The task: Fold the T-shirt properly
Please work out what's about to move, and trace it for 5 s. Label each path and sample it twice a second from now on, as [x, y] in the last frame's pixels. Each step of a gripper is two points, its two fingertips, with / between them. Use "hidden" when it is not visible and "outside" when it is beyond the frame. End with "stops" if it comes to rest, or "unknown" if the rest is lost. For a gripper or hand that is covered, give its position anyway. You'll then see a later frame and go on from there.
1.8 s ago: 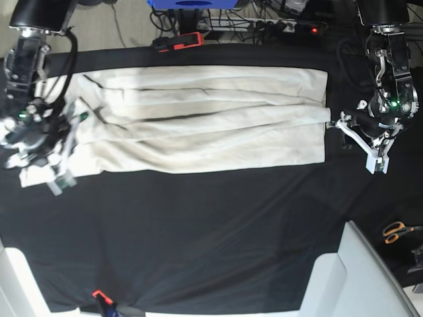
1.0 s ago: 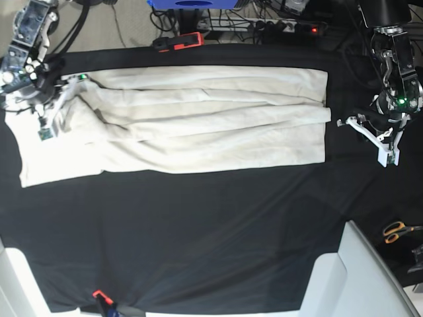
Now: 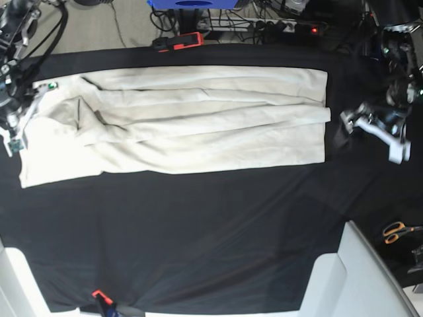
white T-shirt: [168, 122] [168, 122] [168, 122] [167, 122] [161, 122] [149, 122] [136, 122] [124, 122] [122, 122] stops
robot's left gripper: [367, 140]/[338, 147] [337, 114]/[312, 117] [316, 120]/[291, 122] [301, 112]/[298, 112] [291, 114]/[289, 113] [261, 117]/[259, 116] [228, 124]/[226, 123] [184, 118]/[183, 115] [174, 119]/[172, 117] [157, 121]/[155, 119] [156, 123]/[154, 121]
robot's right gripper: [28, 120]/[20, 123] [36, 117]/[15, 122] [36, 117]/[15, 122] [36, 115]/[15, 121] stops

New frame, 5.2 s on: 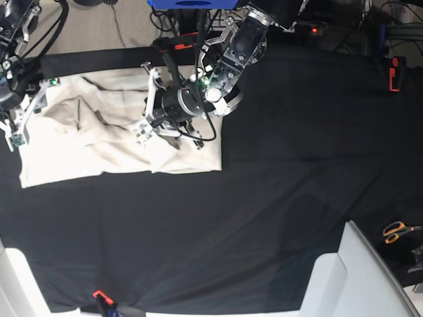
robot's left gripper: [149, 119]/[148, 117] [151, 135]/[138, 116] [107, 136]/[95, 114] [166, 177]/[166, 177] [191, 162]/[191, 162] [186, 151]/[186, 151] [176, 139]/[176, 139] [159, 112]/[159, 112] [133, 110]/[133, 110] [133, 121]/[133, 120] [154, 109]/[154, 109]

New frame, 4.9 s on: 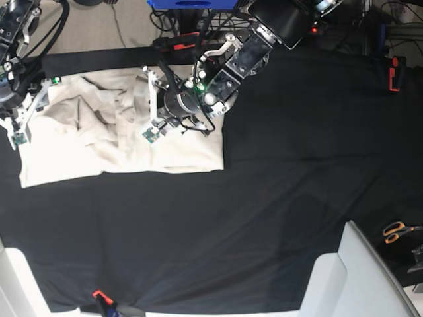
robot's left gripper: [154, 111]/[154, 111] [146, 96]/[146, 96] [131, 105]/[131, 105] [177, 118]/[177, 118] [163, 101]/[163, 101] [161, 87]/[161, 87] [182, 129]/[182, 129] [354, 108]/[354, 108] [351, 91]/[350, 91] [347, 85]/[347, 85] [347, 87]/[347, 87]
robot's right gripper: [40, 112]/[20, 117] [40, 112]/[20, 117] [40, 113]/[20, 118] [40, 112]/[20, 117] [40, 112]/[20, 117] [40, 112]/[20, 117] [42, 112]/[21, 117] [120, 140]/[98, 152] [145, 148]/[119, 163] [151, 153]/[126, 168] [127, 151]/[103, 161]

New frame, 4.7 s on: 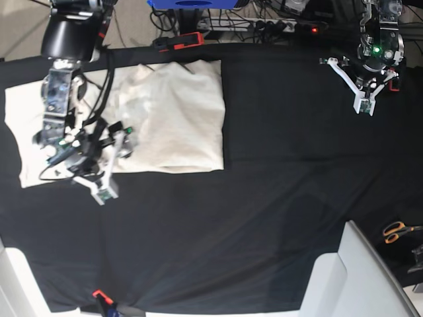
robot's right gripper: [130, 158]/[104, 171] [129, 152]/[108, 161] [139, 154]/[119, 162] [128, 171]/[127, 172] [128, 168]/[123, 170] [107, 135]/[83, 146] [132, 90]/[111, 95] [139, 87]/[118, 91] [140, 87]/[119, 91] [137, 86]/[133, 86] [119, 92]/[117, 92]

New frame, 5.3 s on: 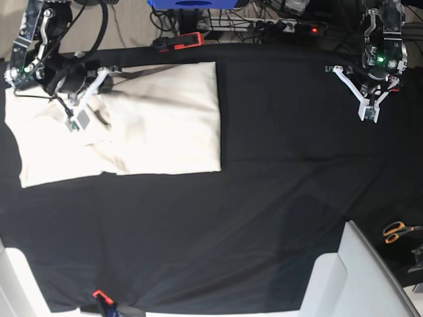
white T-shirt: [117, 122] [117, 122] [117, 122] [117, 122] [117, 122] [117, 122] [117, 122] [117, 121] [116, 121] [127, 120] [140, 120]
robot's right gripper: [109, 93]/[107, 93] [112, 82]/[105, 83] [104, 99]/[88, 99] [13, 143]/[3, 140] [7, 162]/outside [22, 147]/[6, 131] [44, 144]/[23, 133] [39, 134]/[31, 131] [30, 134]/[29, 134] [60, 139]/[58, 139] [120, 128]/[118, 128]

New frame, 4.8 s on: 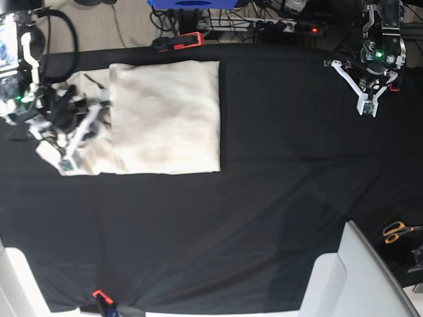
white T-shirt: [133, 120] [148, 119] [160, 119] [164, 118] [165, 118] [167, 118] [167, 118] [167, 118] [167, 118] [169, 118] [172, 119]
robot's left gripper: [351, 86]/[351, 86] [352, 86]/[352, 86] [351, 86]/[351, 86] [351, 83]/[351, 83] [351, 83]/[351, 83] [351, 83]/[351, 83] [351, 77]/[351, 77] stops
robot's right gripper: [92, 137]/[90, 138] [147, 125]/[145, 125] [183, 124]/[181, 125] [202, 120]/[200, 121] [210, 119]/[208, 120] [224, 113]/[208, 120] [253, 132]/[234, 143] [152, 137]/[151, 137] [161, 129]/[161, 129] [214, 145]/[213, 145] [208, 157]/[208, 157]

